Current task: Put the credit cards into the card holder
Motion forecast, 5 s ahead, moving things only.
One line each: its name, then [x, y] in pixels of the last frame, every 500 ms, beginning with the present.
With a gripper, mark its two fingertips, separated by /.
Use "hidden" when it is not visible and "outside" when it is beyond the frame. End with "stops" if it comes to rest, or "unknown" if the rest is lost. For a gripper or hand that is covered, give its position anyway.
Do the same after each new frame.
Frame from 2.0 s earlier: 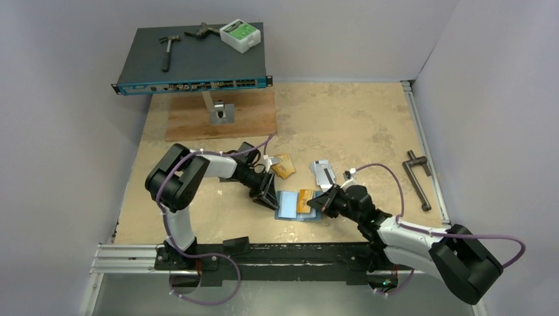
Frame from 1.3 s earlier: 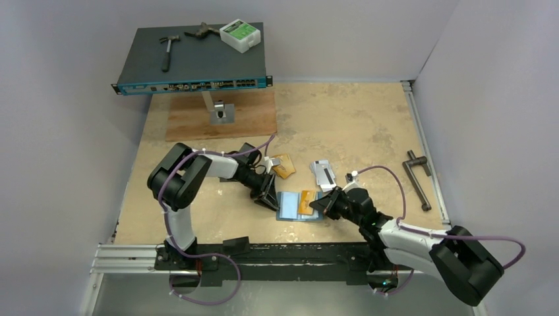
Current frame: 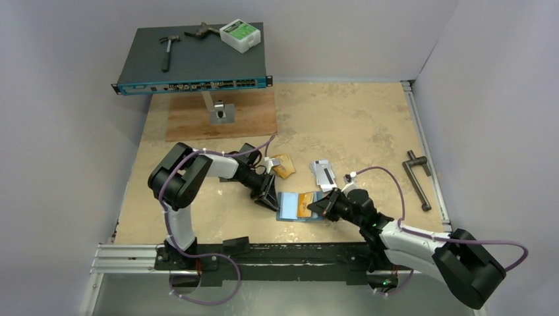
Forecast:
orange credit card: [305, 204] [303, 206] [302, 207] [300, 207] [293, 207] [290, 207] [289, 208] [293, 214] stops
robot's left gripper: [277, 209]/[280, 209] [277, 209]/[280, 209] [277, 209]/[279, 209] [277, 209]/[279, 209] [277, 209]/[279, 209] [276, 210]/[278, 209] [273, 204]/[279, 203] [265, 194]/[280, 199] [264, 157]/[277, 172] [263, 160]/[275, 178] [282, 147]/[291, 171]
robot's right gripper: [308, 206]/[309, 206] [307, 208]/[308, 208] [305, 208]/[306, 209] [304, 210]/[305, 210] [296, 210]/[298, 210] [285, 209]/[295, 211] [285, 212]/[297, 213] [289, 211]/[304, 213] [311, 178]/[330, 185] [321, 163]/[343, 171] [327, 179]/[346, 187]

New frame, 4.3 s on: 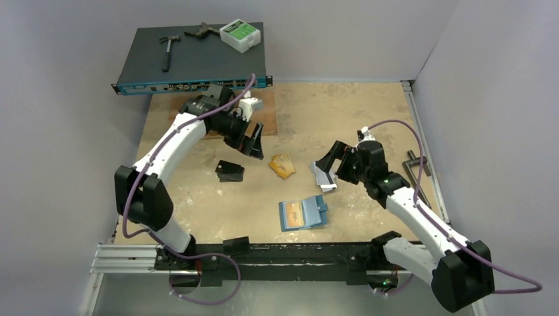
silver card with black stripe: [325, 178] [325, 178] [325, 178] [324, 179] [324, 180] [323, 182] [322, 182] [323, 181] [323, 178] [318, 164] [301, 154]
robot's left gripper: [249, 149]/[264, 158] [273, 154]/[283, 179] [285, 147]/[296, 170] [269, 146]/[283, 164] [263, 147]/[275, 161] [252, 143]/[268, 162] [250, 145]/[265, 163] [253, 148]/[263, 161] [254, 151]/[263, 161] [253, 150]/[270, 164] [248, 154]/[263, 154]
robot's right gripper: [317, 163]/[337, 171] [325, 172]/[346, 180] [326, 177]/[340, 183] [327, 183]/[332, 186] [330, 184]/[333, 186] [327, 182]/[338, 188] [325, 183]/[335, 190] [324, 189]/[327, 191] [324, 188]/[325, 189] [320, 169]/[320, 170] [302, 166]/[303, 166]

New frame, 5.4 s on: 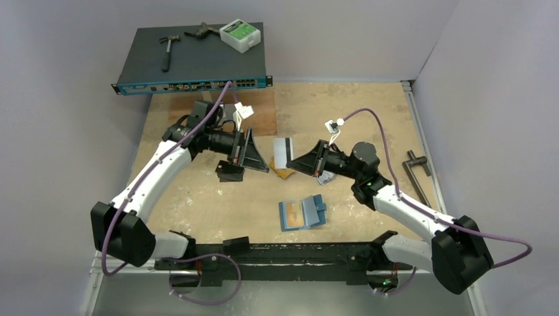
silver card with black stripe: [283, 153] [278, 152] [276, 152] [274, 152] [273, 152] [277, 156] [287, 166] [318, 193] [322, 194] [321, 197] [319, 201]
robot's left gripper: [261, 168]/[269, 168] [267, 161]/[271, 162] [270, 150]/[271, 150] [270, 146]/[270, 147] [270, 150]/[270, 150] [270, 151]/[270, 151] [265, 166]/[274, 164] [274, 196]/[286, 195] stops
robot's right gripper: [287, 163]/[288, 163] [281, 163]/[281, 163] [279, 162]/[279, 161] [275, 164]/[276, 163] [281, 150]/[281, 149] [279, 151]/[279, 150] [292, 164]/[293, 164] [324, 192]/[325, 193] [328, 195]/[329, 195] [324, 195]/[325, 195] [322, 198]/[323, 198]

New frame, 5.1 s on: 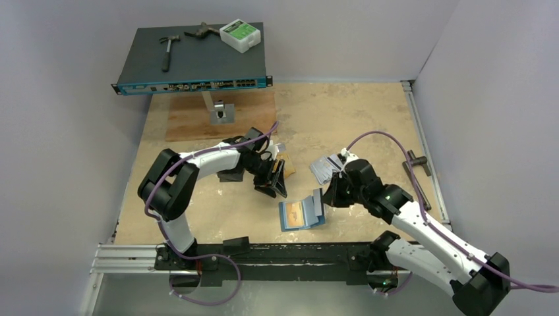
silver card with black stripe: [318, 202] [319, 203] [319, 203] [317, 205] [314, 208] [307, 211] stops
robot's left gripper: [277, 196]/[286, 195] [277, 196]/[286, 195] [277, 196]/[286, 195] [276, 195]/[285, 194] [276, 194]/[285, 193] [276, 195]/[285, 193] [275, 206]/[287, 205] [272, 208]/[285, 208] [281, 215]/[294, 215] [282, 214]/[290, 215] [280, 211]/[283, 212]
robot's right gripper: [322, 199]/[323, 199] [323, 198]/[325, 198] [323, 199]/[325, 199] [319, 202]/[320, 202] [312, 206]/[313, 206] [307, 208]/[309, 208] [309, 213]/[310, 213] [311, 217]/[313, 217] [312, 218]/[313, 219] [312, 217]/[314, 218] [314, 213]/[315, 213]

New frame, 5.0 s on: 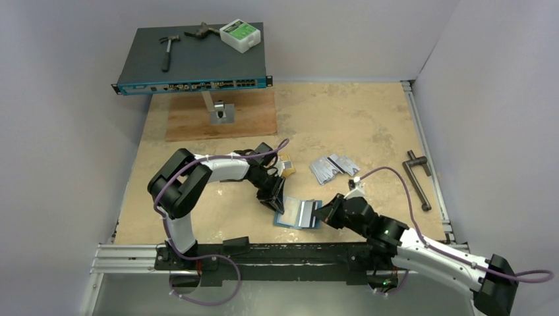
blue card holder: [298, 214] [297, 214] [296, 213] [295, 213] [294, 210] [292, 202] stops
silver card with black stripe: [307, 214] [306, 214] [307, 208] [305, 205] [303, 204] [301, 202] [299, 199] [299, 200] [296, 202] stops
robot's left gripper: [280, 211]/[283, 212] [279, 212]/[285, 212] [279, 211]/[284, 212] [278, 211]/[283, 210] [277, 210]/[282, 209] [274, 203]/[278, 201] stops
robot's right gripper: [313, 213]/[314, 213] [311, 212]/[312, 213] [312, 205]/[313, 205] [310, 204]/[311, 205] [307, 200]/[308, 200] [306, 202]/[306, 203] [305, 197]/[305, 197] [303, 198]/[304, 198] [301, 199]/[302, 199] [302, 202]/[303, 203] [299, 204]/[300, 204]

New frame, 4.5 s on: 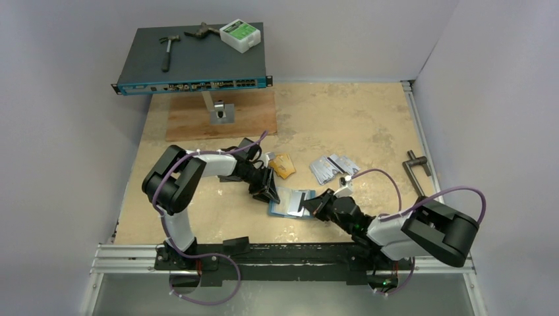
blue card holder: [292, 203] [291, 204] [290, 206] [289, 206] [288, 206] [288, 206] [287, 206] [283, 207] [277, 209] [274, 207] [272, 205]
silver card with black stripe: [296, 203] [293, 205] [292, 206] [287, 205] [282, 204] [280, 204] [279, 204] [276, 204] [271, 206] [268, 203] [265, 201]
robot's left gripper: [274, 203]/[279, 201] [274, 203]/[279, 201] [274, 203]/[280, 201] [274, 203]/[280, 201] [274, 203]/[280, 201] [275, 202]/[277, 202] [273, 203]/[278, 201] [273, 203]/[278, 201] [274, 203]/[279, 200] [271, 201]/[276, 200] [266, 194]/[270, 194]
robot's right gripper: [302, 202]/[303, 203] [299, 204]/[300, 204] [297, 205]/[298, 205] [291, 203]/[292, 203] [285, 202]/[287, 202] [281, 201]/[289, 203] [280, 203]/[289, 204] [277, 205]/[286, 204] [269, 207]/[278, 205] [268, 205]/[278, 202] [291, 206]/[305, 204]

